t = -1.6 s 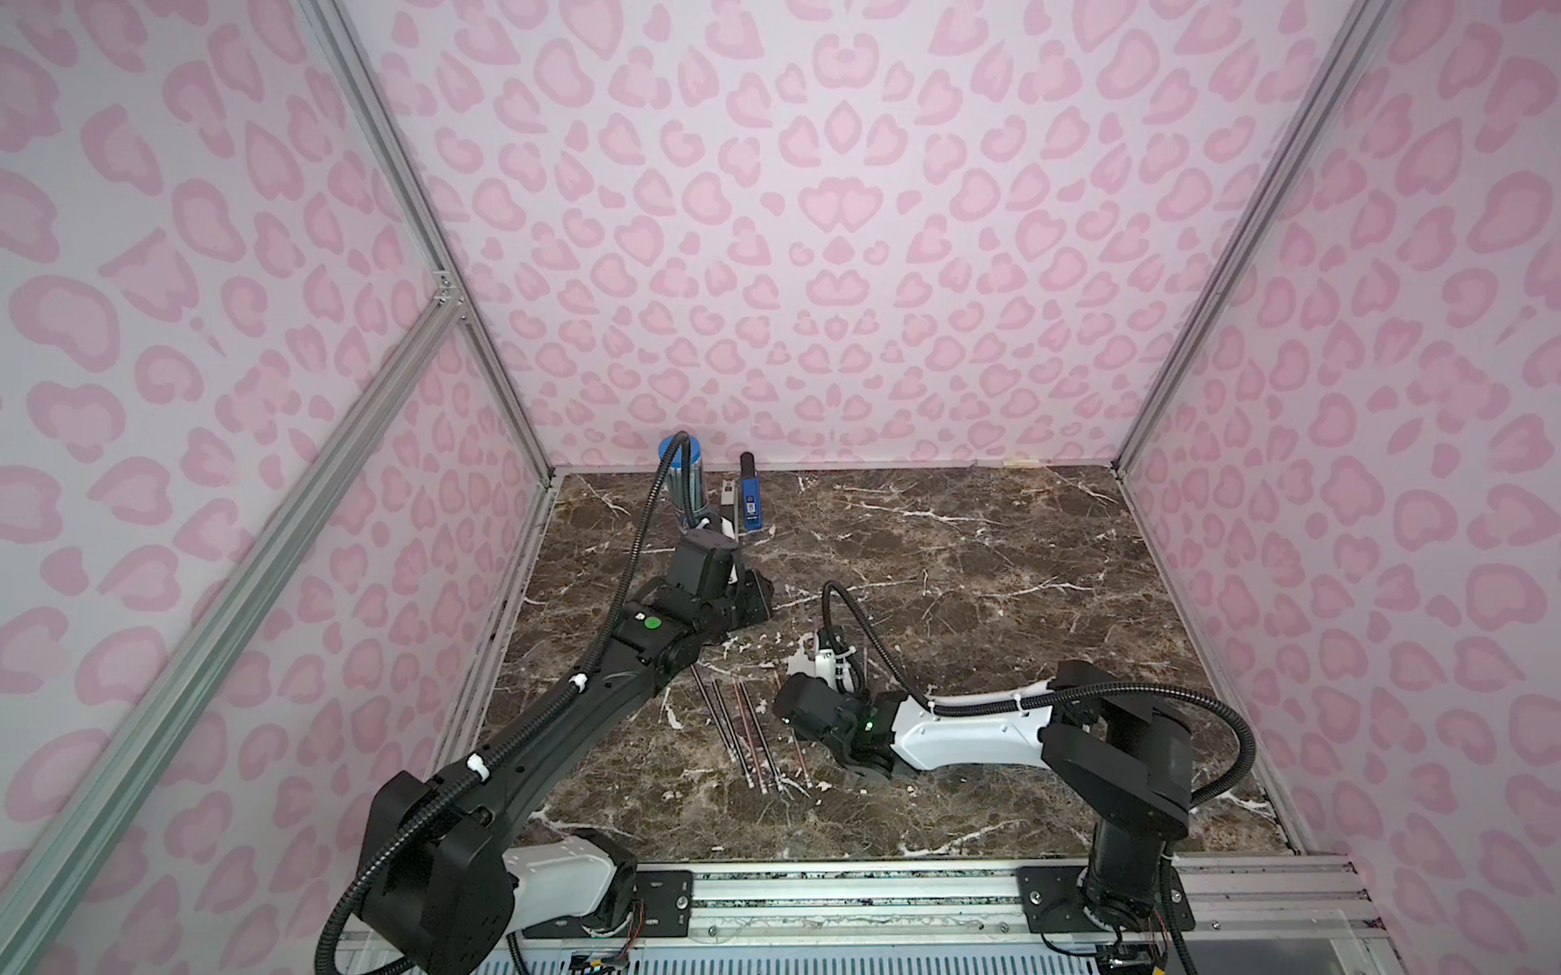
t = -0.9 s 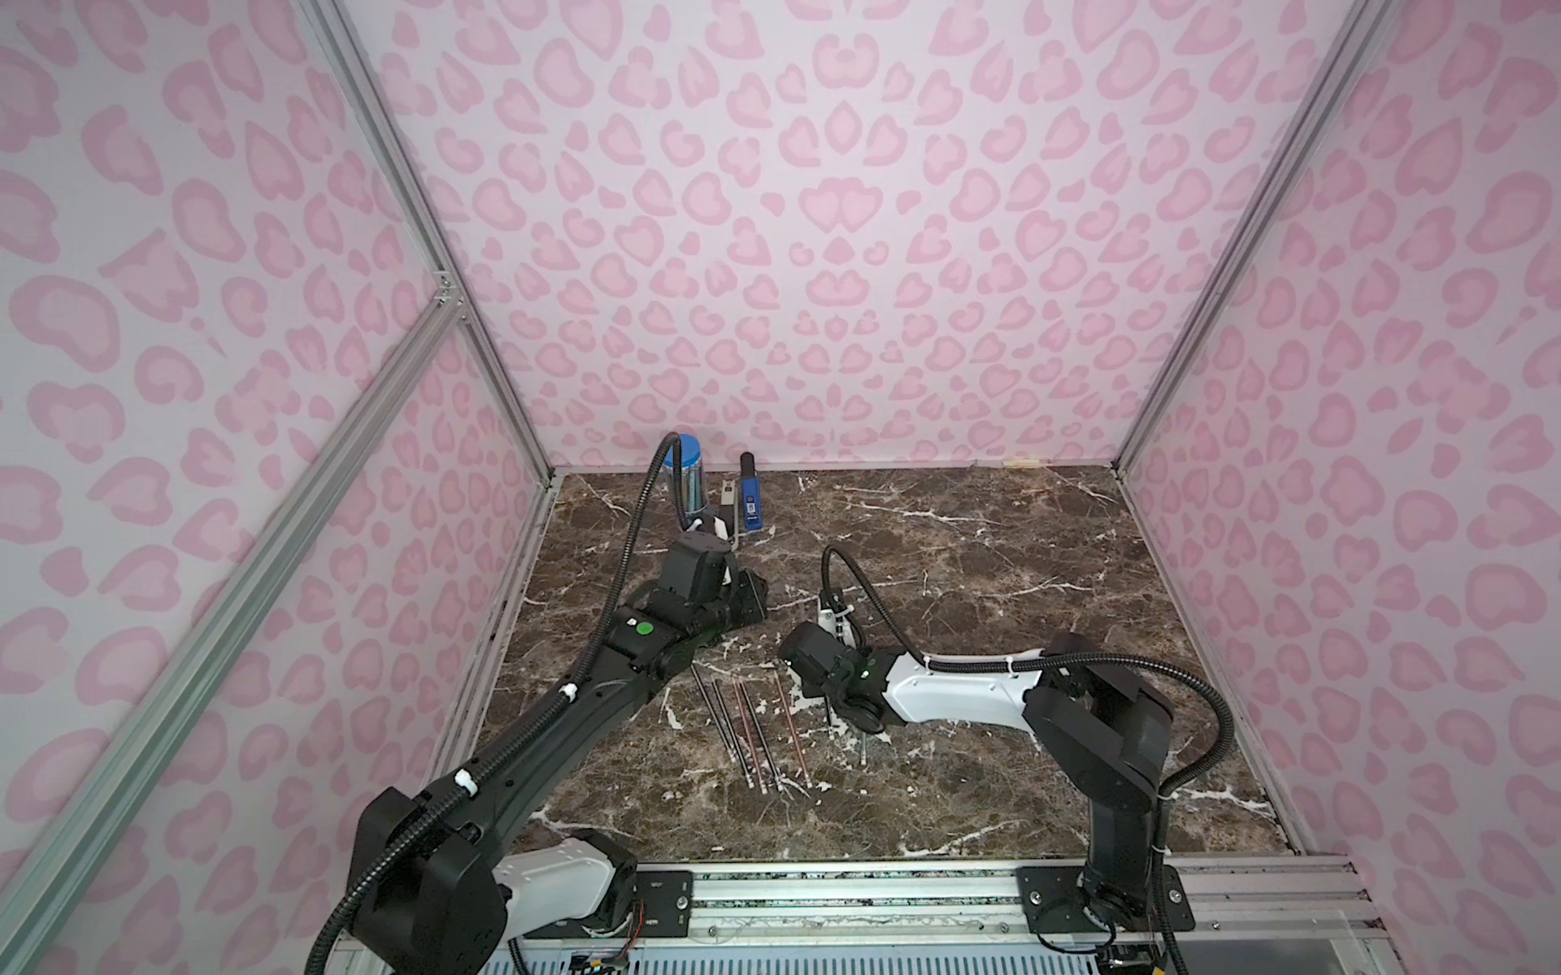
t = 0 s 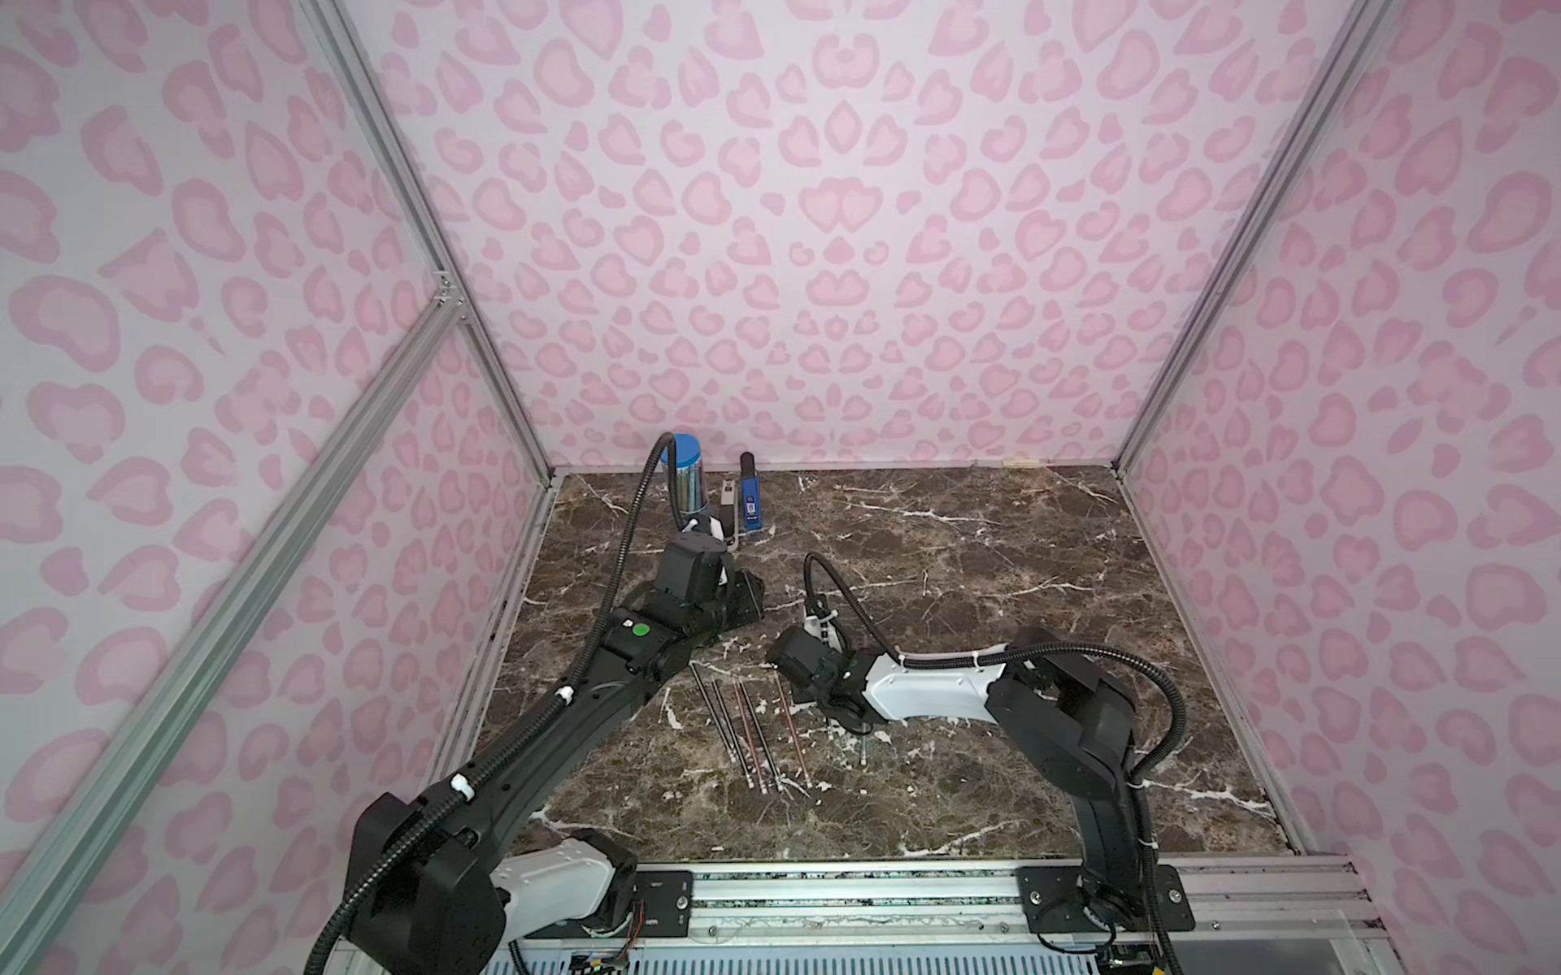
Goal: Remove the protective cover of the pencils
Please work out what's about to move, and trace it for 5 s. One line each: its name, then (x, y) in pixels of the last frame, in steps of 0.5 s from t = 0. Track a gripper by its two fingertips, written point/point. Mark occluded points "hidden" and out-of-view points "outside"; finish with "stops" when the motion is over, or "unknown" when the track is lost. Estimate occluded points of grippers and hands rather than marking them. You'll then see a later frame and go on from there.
red pencil: (785, 690) (785, 690) (800, 684) (815, 676) (810, 671) (803, 664) (798, 659) (798, 660) (802, 674) (809, 684) (811, 710)
robot's left gripper: (746, 590)/(763, 584) (746, 590)/(762, 585) (744, 593)/(761, 587) (772, 605)/(787, 600) (793, 614)/(807, 608) (785, 612)/(800, 607) (785, 614)/(795, 611) (786, 612)/(790, 610) (785, 609)/(789, 607) (771, 588)/(775, 585) (781, 594)/(785, 593)
robot's right gripper: (810, 664)/(822, 663) (810, 660)/(814, 660) (817, 662)/(819, 662) (822, 673)/(825, 672) (804, 667)/(806, 667) (800, 658)/(802, 658) (791, 651)/(793, 651) (790, 653)/(792, 653) (796, 661)/(798, 660) (804, 677)/(806, 677) (811, 702)/(813, 702)

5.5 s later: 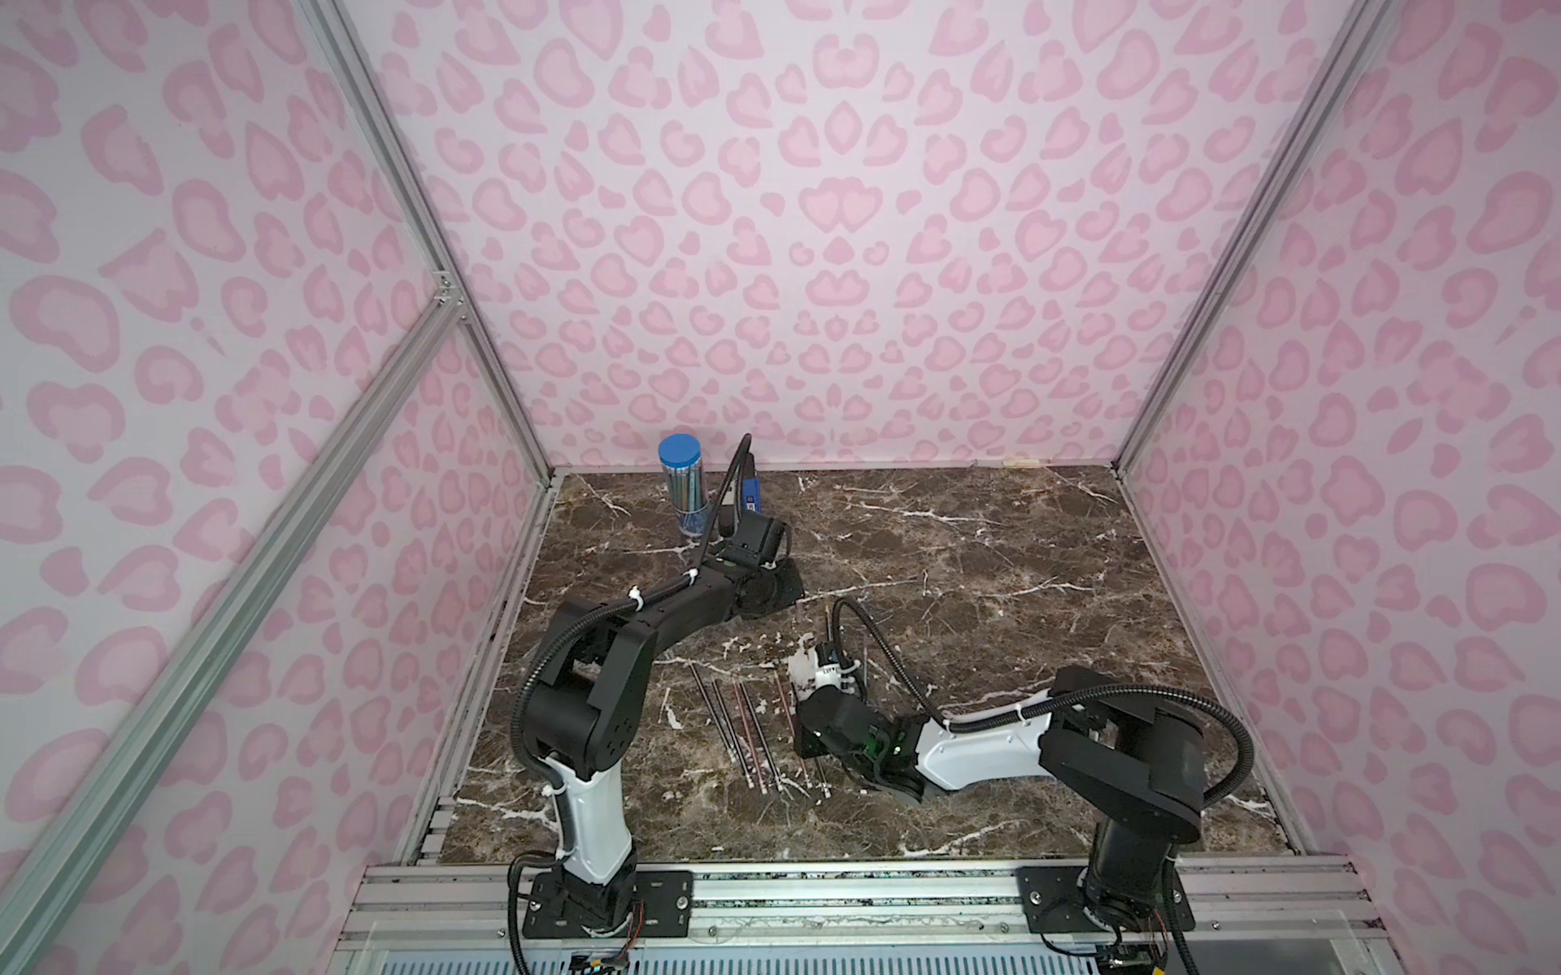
robot's left gripper: (789, 593)/(794, 591) (791, 602)/(795, 600) (787, 608)/(792, 606) (786, 608)/(790, 607) (785, 609)/(791, 606) (781, 609)/(789, 606) (777, 593)/(787, 589) (745, 594)/(760, 588) (725, 597)/(742, 590) stops
robot's right gripper: (799, 706)/(800, 706) (798, 707)/(800, 707) (792, 702)/(806, 700) (814, 685)/(831, 684) (840, 685)/(859, 685) (831, 680)/(849, 680) (820, 676)/(838, 675) (822, 679)/(838, 678) (826, 665)/(841, 664) (822, 657)/(828, 657) (824, 656)/(829, 656)

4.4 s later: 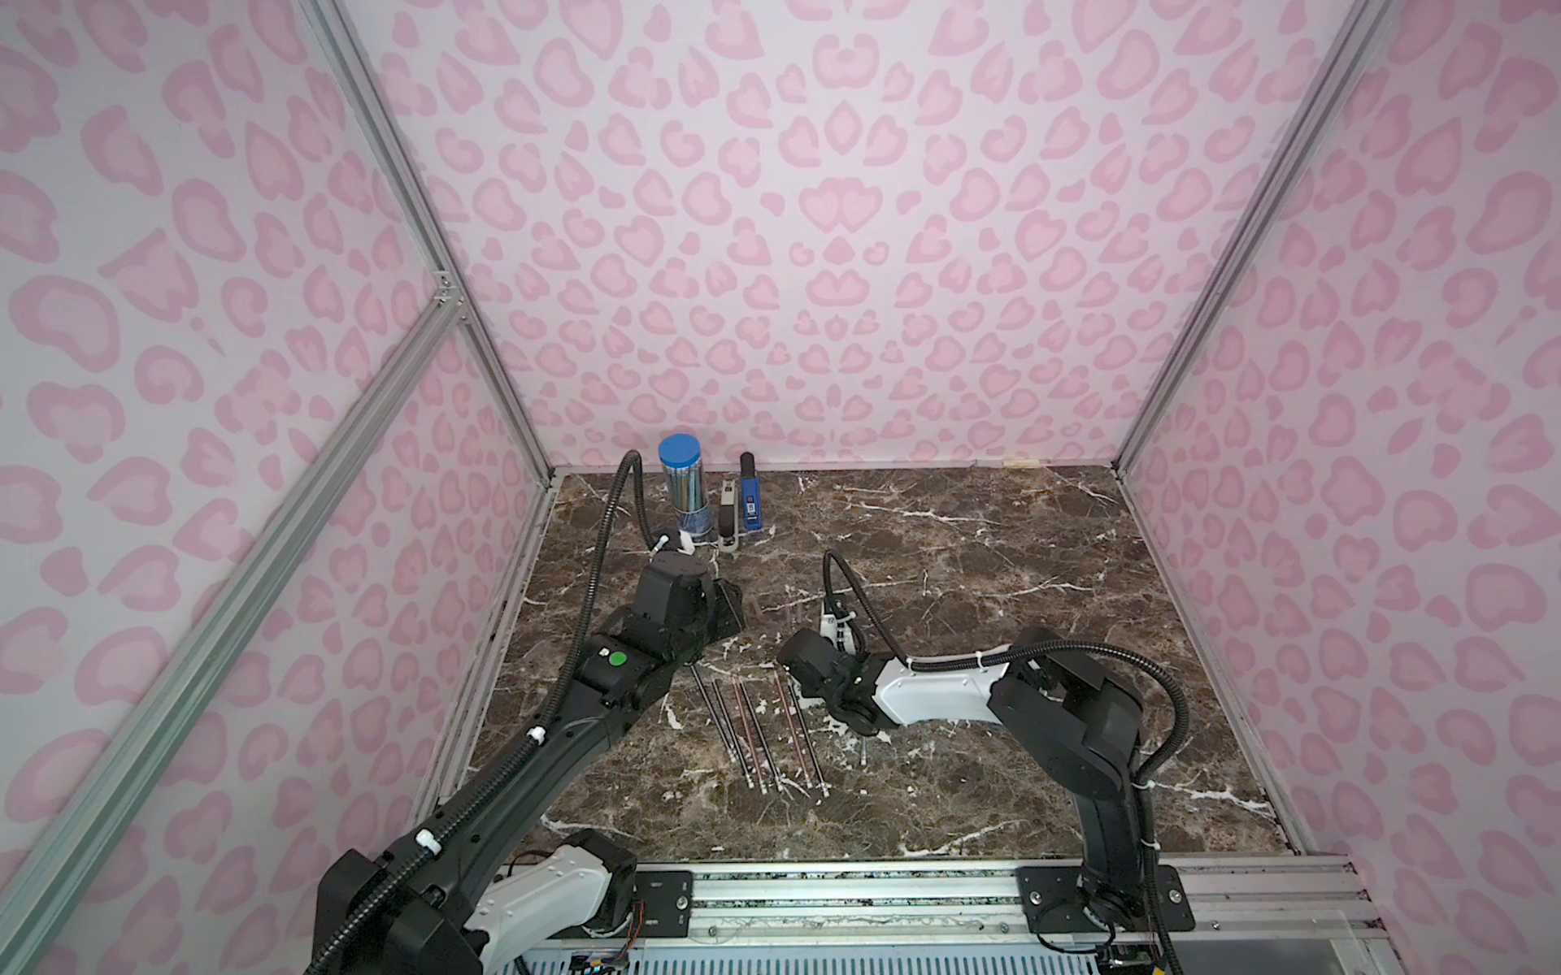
robot's left gripper: (719, 598)/(740, 590) (719, 600)/(740, 591) (718, 600)/(740, 591) (725, 601)/(746, 592) (764, 604)/(784, 596) (778, 603)/(797, 595) (784, 599)/(795, 594) (786, 599)/(793, 596) (784, 591)/(790, 588) (771, 573)/(777, 570) (766, 573)/(771, 570)
robot's right gripper: (824, 658)/(831, 658) (823, 657)/(830, 656) (830, 665)/(832, 665) (840, 671)/(842, 671) (837, 675)/(838, 674) (820, 676)/(822, 676) (804, 670)/(806, 670) (804, 672)/(806, 672) (809, 676)/(811, 676) (806, 688)/(808, 687) (825, 702)/(827, 701)

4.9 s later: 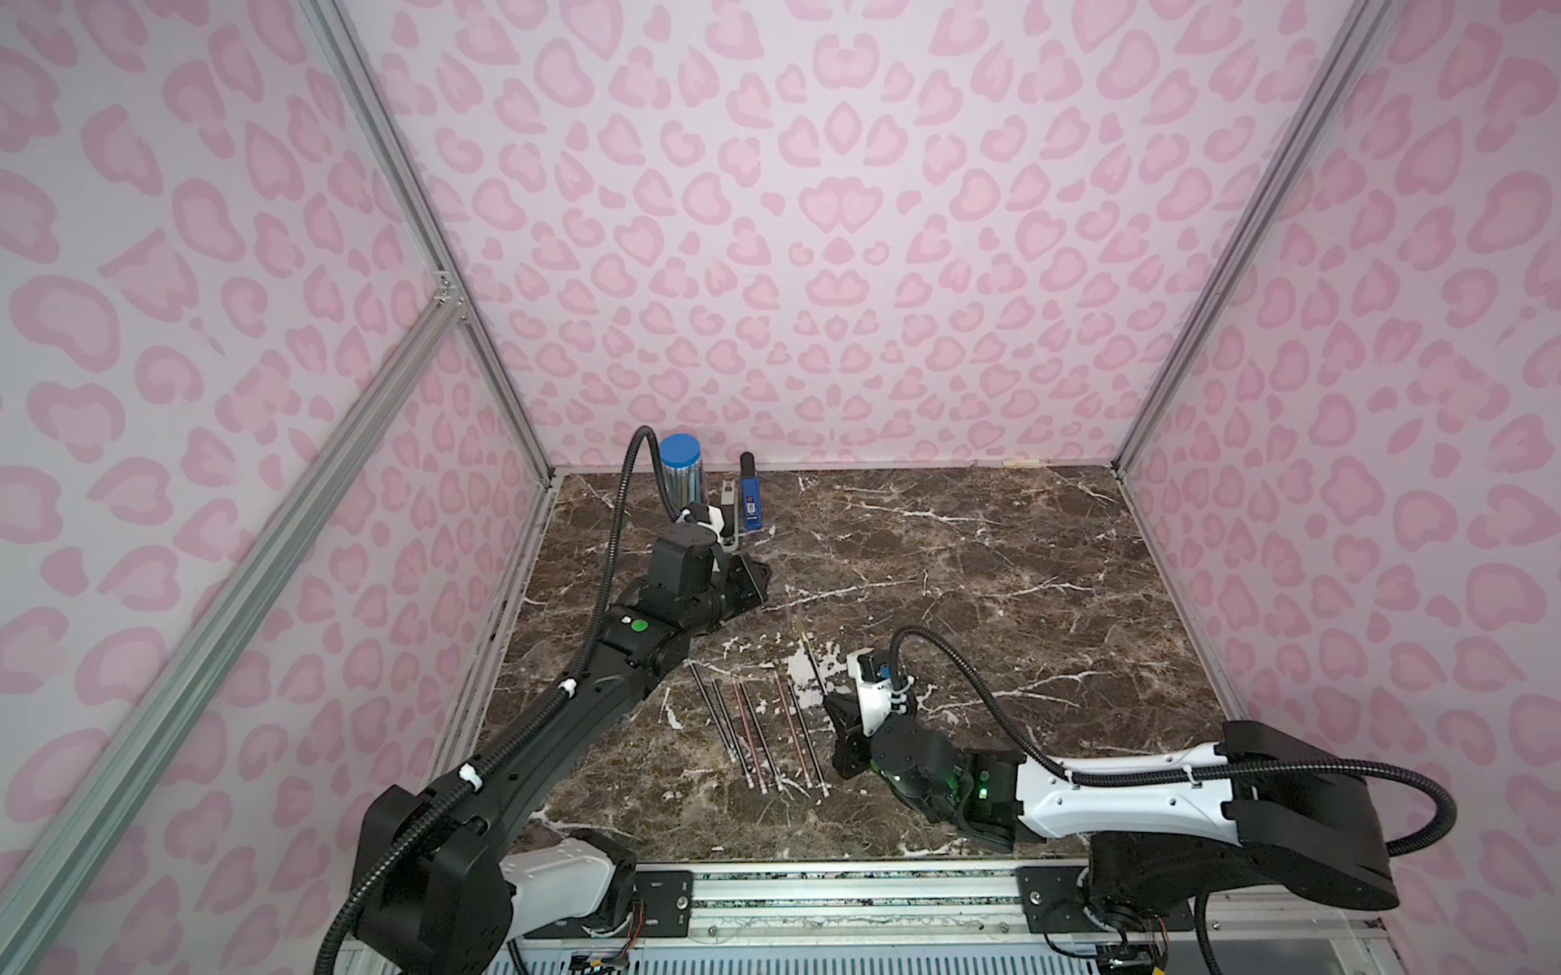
dark blue pencil: (827, 697) (821, 685) (815, 673) (809, 663) (808, 664) (813, 675) (830, 694) (839, 677) (816, 638) (801, 645) (796, 656)
robot's left gripper: (765, 573)/(771, 570) (774, 591)/(787, 586) (788, 599)/(799, 595) (795, 602)/(800, 600) (794, 600)/(798, 598) (791, 604)/(796, 603) (771, 574)/(775, 572) (765, 573)/(769, 571) (734, 576)/(739, 574) stops
robot's right gripper: (825, 701)/(827, 700) (823, 691)/(825, 690) (813, 676)/(815, 675) (808, 674)/(810, 673) (808, 677)/(810, 676) (812, 683)/(813, 683) (811, 699)/(820, 696) (827, 676)/(847, 669) (793, 629)/(811, 624) (788, 648)/(811, 640) (785, 648)/(807, 639)

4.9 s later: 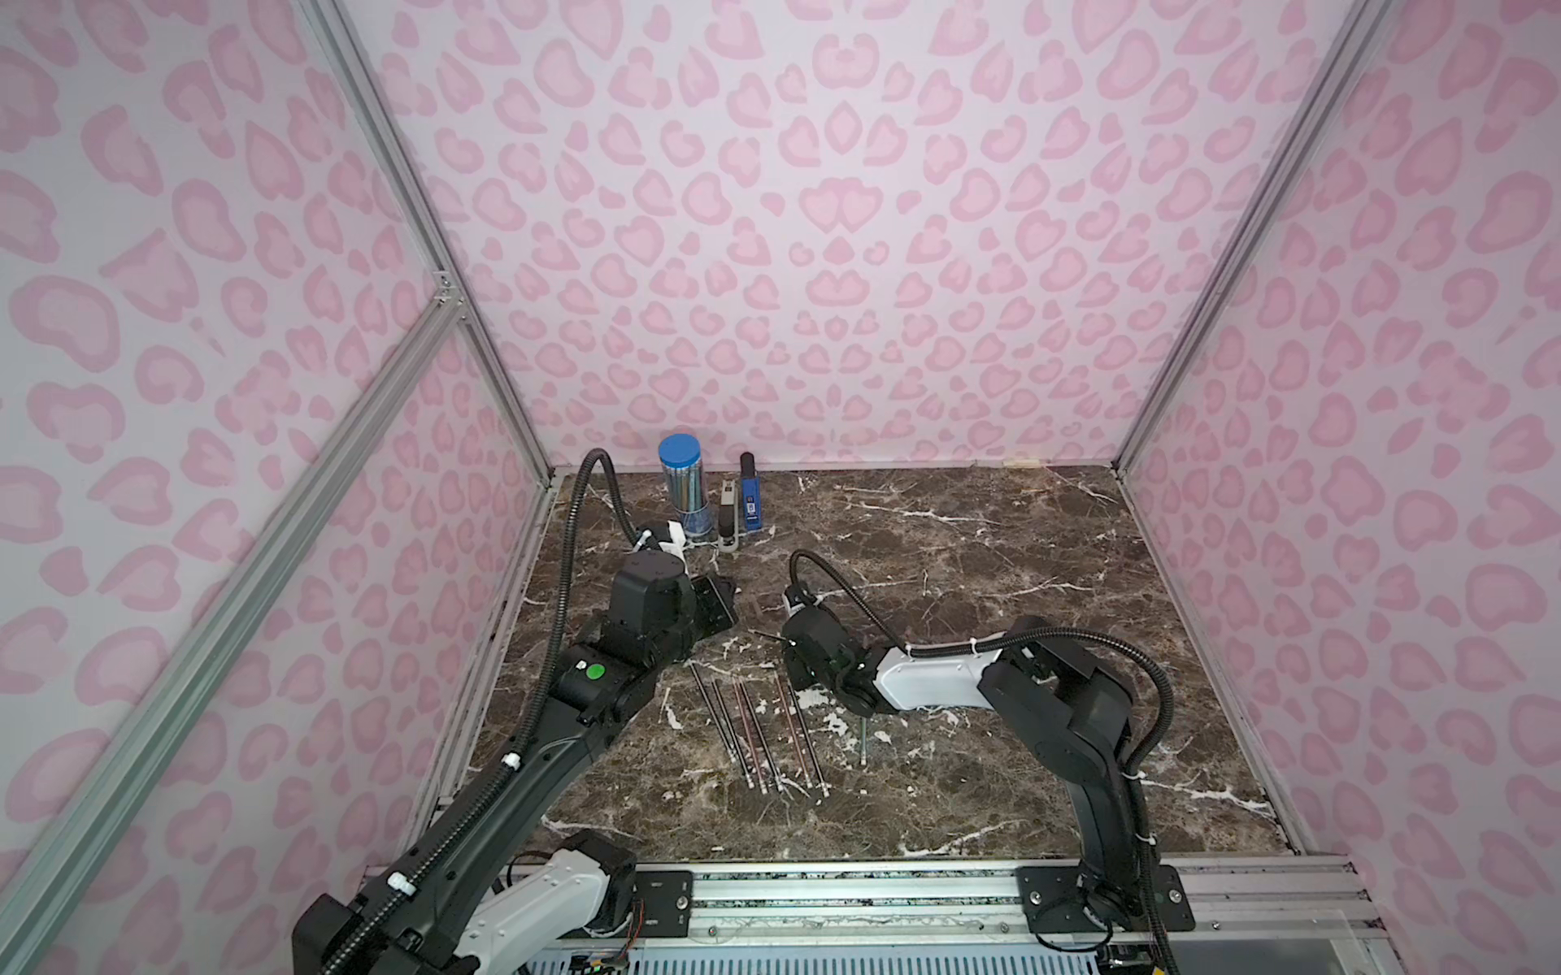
dark blue pencil: (795, 651) (800, 675) (805, 700) (810, 724) stops
robot's left gripper: (728, 583)/(733, 581) (728, 584)/(734, 582) (728, 585)/(733, 582) (730, 585)/(736, 582) (752, 583)/(756, 581) (798, 586)/(802, 584) (825, 598)/(830, 597) (827, 607)/(832, 606) stops
robot's right gripper: (786, 650)/(807, 641) (787, 650)/(802, 644) (797, 676)/(801, 674) (814, 715)/(819, 714) (813, 737)/(828, 733) (834, 706)/(851, 703) (878, 702)/(895, 702) (869, 703)/(885, 702) stops

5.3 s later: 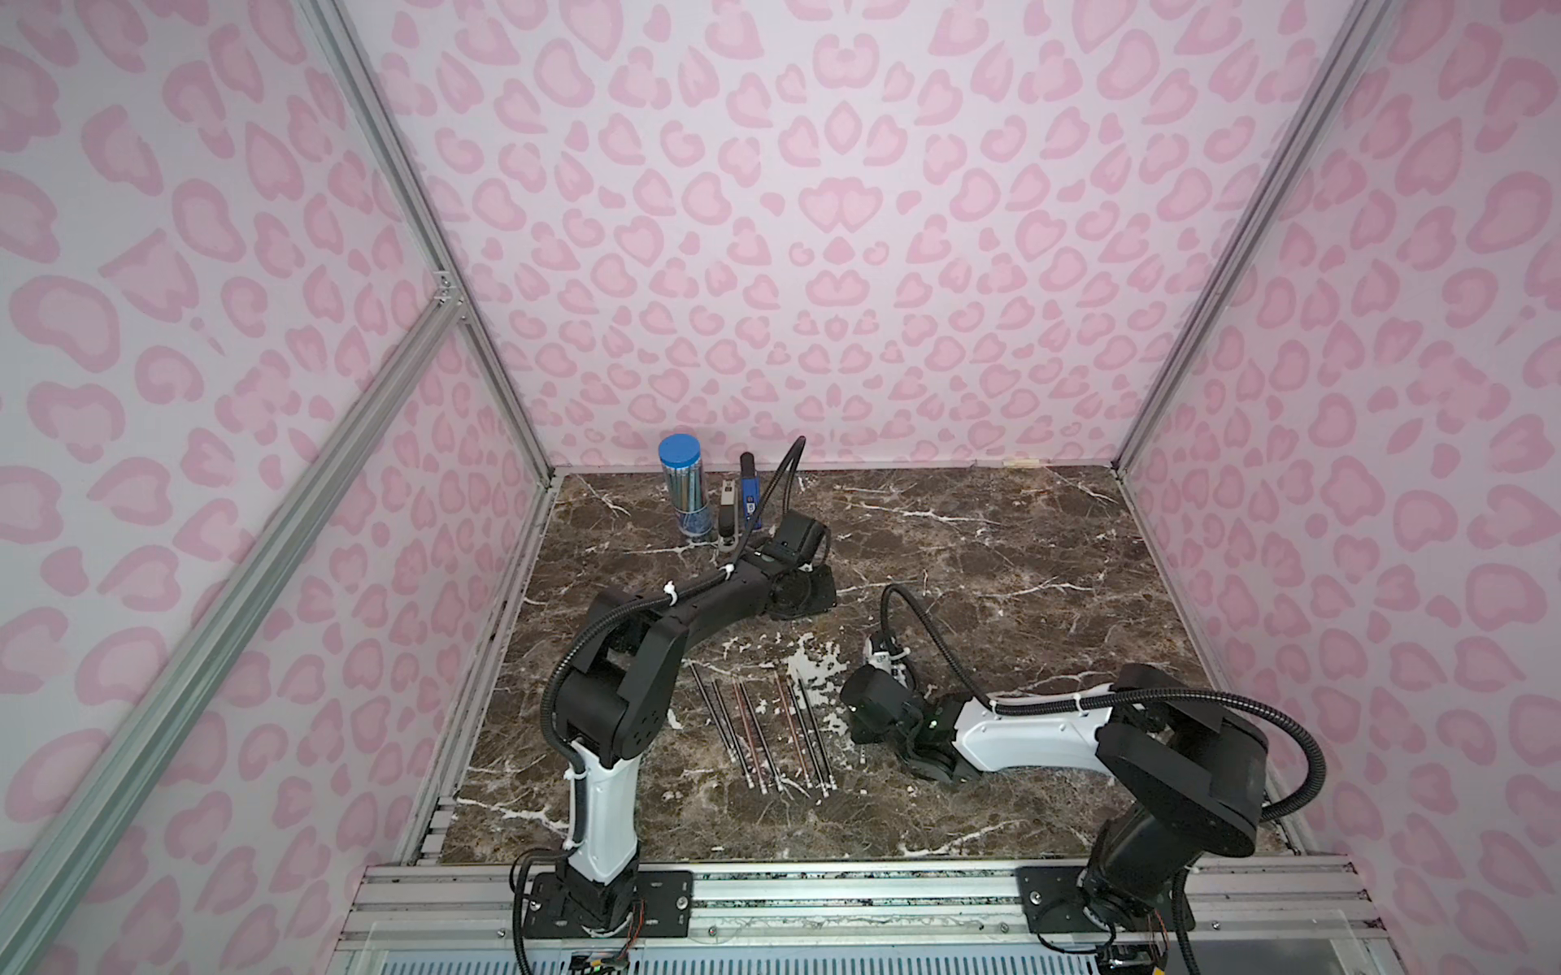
green pencil: (863, 704) (863, 704) (863, 704) (863, 704) (885, 709) (897, 700) (892, 688) (884, 682) stops
robot's left gripper: (820, 602)/(828, 600) (817, 592)/(826, 590) (806, 589)/(818, 586) (801, 590)/(813, 587) (801, 590)/(814, 587) (831, 608)/(845, 605) (856, 619)/(872, 617) (859, 622)/(875, 620) (860, 618)/(870, 617) stops
robot's right gripper: (856, 702)/(875, 700) (855, 697)/(871, 696) (853, 697)/(866, 696) (860, 697)/(863, 697) (873, 701)/(875, 701) (889, 692)/(891, 691) (891, 676)/(893, 676) (876, 669)/(878, 669) (870, 672)/(871, 672) stops

